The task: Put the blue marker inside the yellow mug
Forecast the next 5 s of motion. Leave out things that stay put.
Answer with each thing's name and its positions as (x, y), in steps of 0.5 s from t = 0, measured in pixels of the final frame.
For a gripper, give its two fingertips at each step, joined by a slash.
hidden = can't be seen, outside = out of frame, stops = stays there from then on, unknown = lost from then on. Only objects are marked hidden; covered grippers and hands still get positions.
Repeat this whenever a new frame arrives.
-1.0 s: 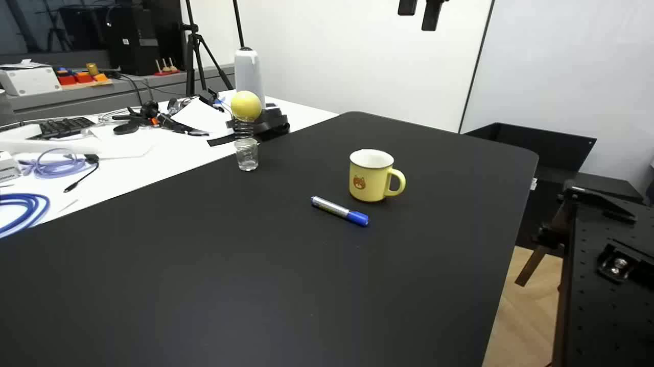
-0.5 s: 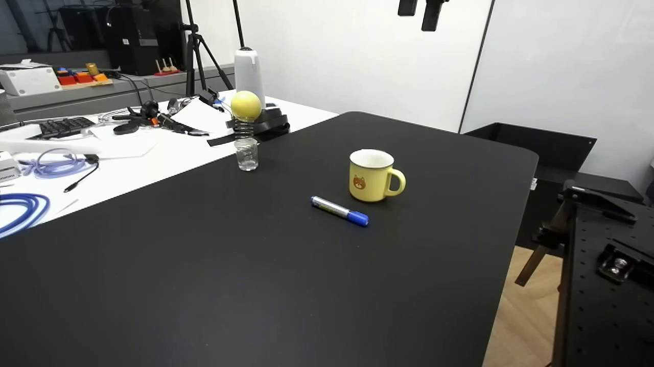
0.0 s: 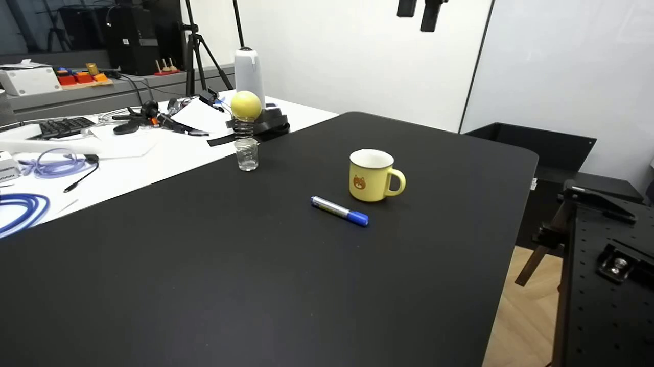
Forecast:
blue marker: (339, 211) (339, 211) (339, 211) (339, 211) (339, 211) (339, 211) (339, 211) (338, 213) (336, 210) (329, 173) (334, 124)
gripper: (426, 30)/(406, 17) (386, 76)/(366, 79) (369, 131)/(352, 147) (375, 127)/(358, 147) (372, 166)/(348, 190) (350, 195)/(317, 217) (348, 198)/(315, 218) (339, 209)/(320, 220) (329, 205)/(321, 209) (321, 172)/(314, 176) (325, 110)/(317, 113)

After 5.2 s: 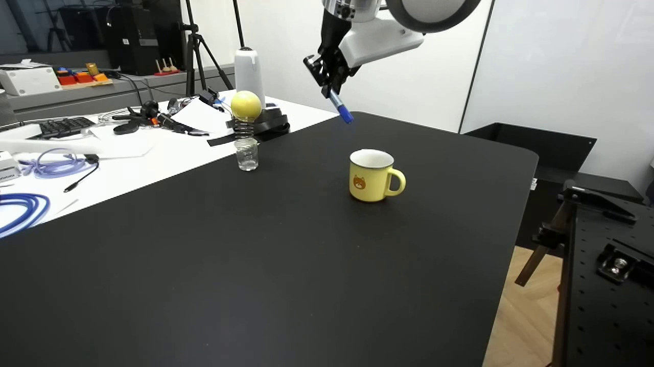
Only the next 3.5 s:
blue marker: (339, 105) (364, 121) (375, 146) (377, 147) (375, 139) (375, 143) (372, 151) (368, 159)
gripper: (333, 91)/(325, 94) (357, 102)/(349, 106) (371, 139)/(363, 143) (370, 135)/(361, 138) (372, 118)/(363, 120) (372, 127)/(364, 129) (373, 134)/(364, 136) (379, 139)/(357, 145)

